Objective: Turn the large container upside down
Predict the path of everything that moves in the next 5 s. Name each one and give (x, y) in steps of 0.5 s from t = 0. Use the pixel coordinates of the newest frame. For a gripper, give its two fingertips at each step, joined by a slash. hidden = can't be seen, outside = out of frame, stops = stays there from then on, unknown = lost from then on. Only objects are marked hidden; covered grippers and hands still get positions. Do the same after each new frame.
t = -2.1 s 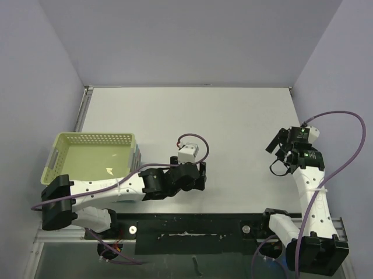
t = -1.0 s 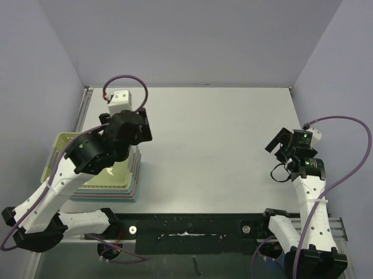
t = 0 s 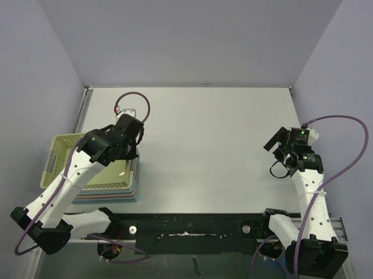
green perforated basket: (88, 162) (129, 136) (169, 120) (199, 145) (203, 153) (203, 153) (203, 152) (203, 146) (211, 142) (222, 150) (234, 157)
robot's left gripper: (129, 153)/(130, 153) (140, 113)/(141, 113) (207, 130)/(208, 130) (225, 165)/(225, 166) (211, 148)/(225, 160) (128, 120)/(149, 118) (124, 128)/(144, 126) (124, 128)/(144, 125) (132, 129)/(151, 128) (134, 131)/(154, 130) (135, 133)/(154, 132)
robot's right gripper: (269, 146)/(286, 160) (271, 147)/(288, 162) (286, 138)/(304, 155) (307, 143)/(326, 164) (290, 139)/(312, 154) (210, 155)/(230, 154) (183, 166)/(190, 163) (186, 138)/(187, 138) (206, 138)/(206, 138) (239, 140)/(240, 142) (263, 141)/(270, 155)

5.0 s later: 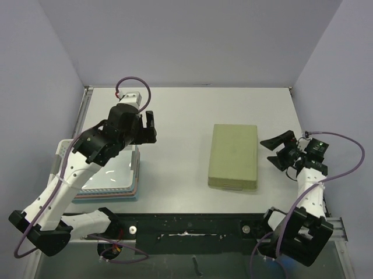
green perforated basket: (234, 156) (241, 159) (248, 158) (258, 158) (262, 157) (262, 157) (269, 154) (276, 150) stops
white perforated basket: (93, 167) (93, 167) (93, 167) (93, 166) (103, 140) (150, 115) (186, 129) (211, 143) (227, 155) (222, 160) (207, 161)
robot's left gripper: (136, 133)/(155, 132) (120, 140)/(141, 138) (118, 152)/(137, 149) (133, 160)/(136, 160) (130, 124)/(131, 124) (179, 109)/(180, 110) (205, 124)/(206, 124) (214, 134)/(214, 133) (227, 137)/(227, 136) (215, 140)/(213, 133) (190, 118)/(198, 110)
robot's right gripper: (262, 142)/(268, 156) (219, 138)/(236, 143) (196, 155)/(214, 156) (217, 149)/(236, 153) (225, 150)/(244, 155) (224, 157)/(242, 162) (242, 154)/(259, 163) (250, 129)/(268, 139) (267, 135)/(287, 147) (272, 140)/(292, 154) (269, 140)/(290, 153)

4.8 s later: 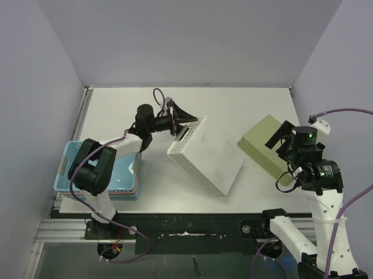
green perforated basket: (276, 149) (276, 149) (276, 149) (276, 149) (280, 148) (286, 146) (290, 144) (299, 141) stops
white perforated basket: (206, 156) (208, 169) (209, 174) (209, 174) (219, 167) (235, 156) (242, 151) (252, 143) (255, 141) stops
blue perforated basket: (97, 168) (97, 168) (97, 168) (97, 168) (97, 168) (97, 168) (97, 168) (97, 168) (98, 165) (106, 118) (181, 117)
pink perforated basket: (99, 170) (99, 170) (99, 170) (99, 170) (99, 170) (99, 170) (99, 170) (99, 170) (100, 169) (106, 162) (106, 162)
blue perforated basket: (100, 173) (100, 173) (100, 173) (100, 173) (100, 173) (100, 173) (100, 173) (100, 173) (101, 172) (107, 165) (107, 165)
robot's left gripper: (197, 131)/(198, 120) (180, 129)/(192, 124) (179, 122)/(195, 124) (98, 112)/(119, 105) (102, 136)/(122, 129) (130, 146)/(150, 145) (130, 157)/(150, 155) (134, 164)/(148, 163) (135, 161)/(136, 161) (137, 116)/(138, 116) (200, 113)/(200, 113)
robot's right gripper: (272, 140)/(292, 153) (265, 139)/(286, 151) (251, 141)/(272, 149) (165, 166)/(185, 159) (167, 180)/(186, 175) (186, 162)/(207, 161) (203, 146)/(222, 147) (201, 141)/(221, 141) (216, 146)/(236, 149) (226, 143)/(247, 147) (249, 137)/(270, 146)

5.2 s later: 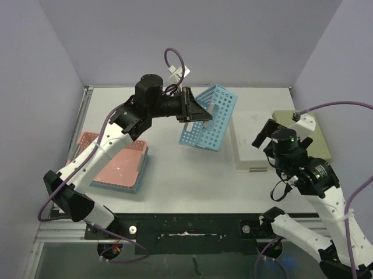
blue perforated basket: (208, 118) (213, 138) (201, 151) (178, 144) (177, 146) (193, 161) (196, 162) (196, 162) (196, 162) (195, 157) (188, 137)
pink perforated basket: (106, 162) (106, 162) (106, 162) (106, 162) (106, 162) (106, 162) (106, 162) (106, 162) (106, 162) (107, 156) (110, 139)
blue perforated basket: (107, 165) (107, 165) (107, 165) (107, 165) (107, 165) (107, 165) (107, 165) (107, 165) (107, 165) (111, 164) (117, 158)
robot's left gripper: (211, 116)/(212, 116) (209, 128)/(209, 128) (195, 134)/(195, 134) (169, 130)/(166, 121) (165, 103)/(169, 95) (184, 120)/(195, 117) (153, 115)/(169, 115) (132, 147)/(149, 146) (141, 164)/(144, 164) (142, 151)/(143, 151) (134, 132)/(136, 132)
robot's right gripper: (260, 135)/(282, 146) (269, 138)/(292, 150) (262, 138)/(285, 149) (257, 141)/(279, 151) (248, 143)/(270, 153) (247, 146)/(268, 156) (244, 147)/(265, 155) (207, 152)/(228, 153) (187, 166)/(207, 163) (198, 204)/(220, 202) (194, 155)/(213, 157)

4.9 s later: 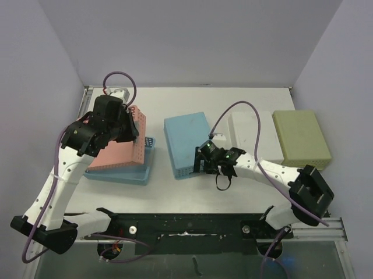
blue perforated basket: (190, 145) (184, 118) (184, 117) (183, 108) stops
pink perforated basket: (110, 140) (110, 138) (120, 131) (135, 134) (199, 132) (215, 154) (211, 167) (201, 168) (198, 166) (197, 167) (195, 168)
robot's left gripper: (136, 133)/(138, 133) (134, 131)/(135, 131) (141, 127)/(142, 126) (152, 130)/(153, 130) (198, 128)/(198, 128) (207, 144)/(207, 144) (202, 154)/(202, 154) (191, 151)/(191, 150) (176, 149)/(174, 144) (169, 147)/(174, 143) (159, 137)/(173, 138)
robot's right gripper: (197, 169)/(216, 170) (190, 133)/(209, 133) (188, 143)/(206, 143) (197, 134)/(216, 135) (256, 131)/(279, 138) (270, 126)/(294, 135) (268, 128)/(293, 137) (264, 131)/(288, 140) (262, 135)/(285, 143) (258, 134)/(281, 142) (258, 136)/(281, 143)

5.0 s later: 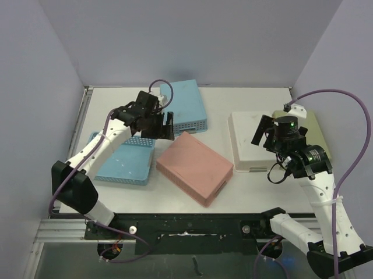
blue perforated basket: (117, 158) (117, 158) (117, 158) (112, 152) (115, 117) (131, 98) (129, 102) (124, 109) (120, 124) (118, 130) (118, 131)
robot's left gripper: (158, 137)/(173, 138) (140, 149)/(156, 150) (145, 154)/(156, 155) (147, 152)/(148, 152) (128, 90)/(128, 89) (125, 85)/(125, 85) (120, 93)/(119, 92) (108, 105)/(107, 105) (111, 132)/(106, 124) (111, 143)/(110, 130) (112, 145)/(113, 131)
robot's right gripper: (258, 136)/(281, 143) (253, 136)/(276, 144) (253, 136)/(275, 144) (253, 137)/(275, 145) (253, 137)/(275, 145) (255, 139)/(277, 147) (255, 139)/(277, 147) (255, 139)/(277, 147) (253, 141)/(275, 148) (250, 140)/(272, 147) (247, 138)/(268, 145)

